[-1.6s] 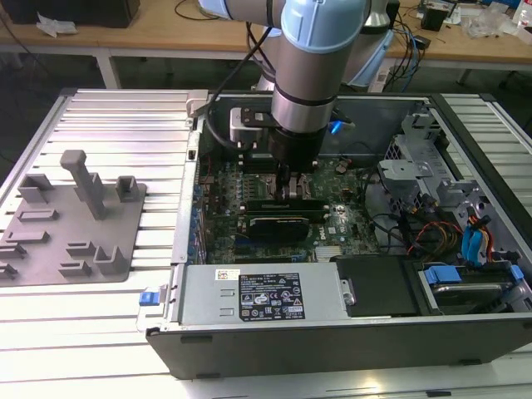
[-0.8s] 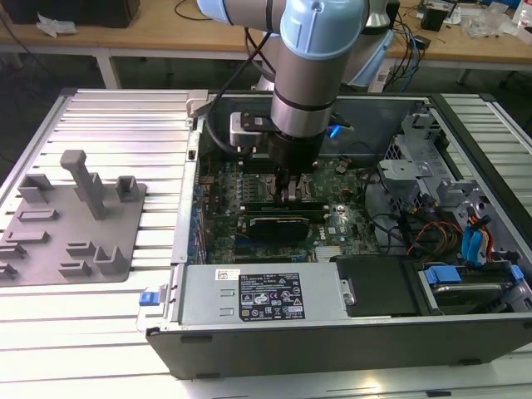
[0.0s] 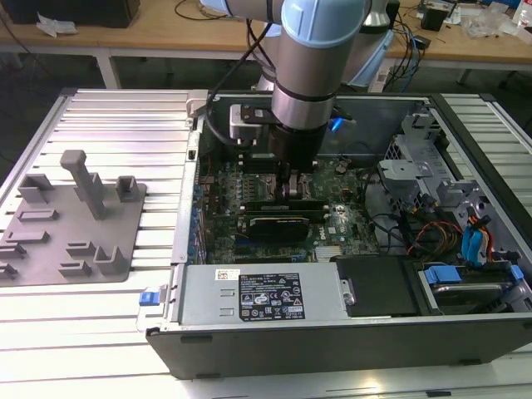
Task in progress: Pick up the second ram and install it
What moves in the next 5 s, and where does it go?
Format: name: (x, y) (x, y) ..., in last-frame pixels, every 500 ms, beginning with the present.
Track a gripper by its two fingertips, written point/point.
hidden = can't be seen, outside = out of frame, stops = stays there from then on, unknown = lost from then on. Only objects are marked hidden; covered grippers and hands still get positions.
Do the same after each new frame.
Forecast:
gripper: (274, 211)/(274, 214) (275, 204)/(275, 207) (284, 204)/(284, 207) (284, 205)/(284, 205) (285, 205)/(285, 205) (285, 205)/(285, 205) (285, 205)/(285, 205) (290, 205)/(290, 205) (296, 205)/(296, 205) stops

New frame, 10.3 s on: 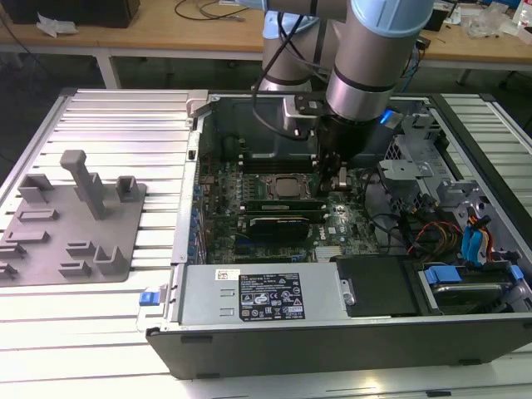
gripper: (314, 205)/(314, 205) (306, 205)/(306, 205) (300, 205)/(300, 205) (296, 205)/(296, 205) (287, 205)/(287, 205) (276, 205)/(276, 205) (267, 205)/(267, 205) (265, 207)/(265, 207) (265, 210)/(265, 210) stops

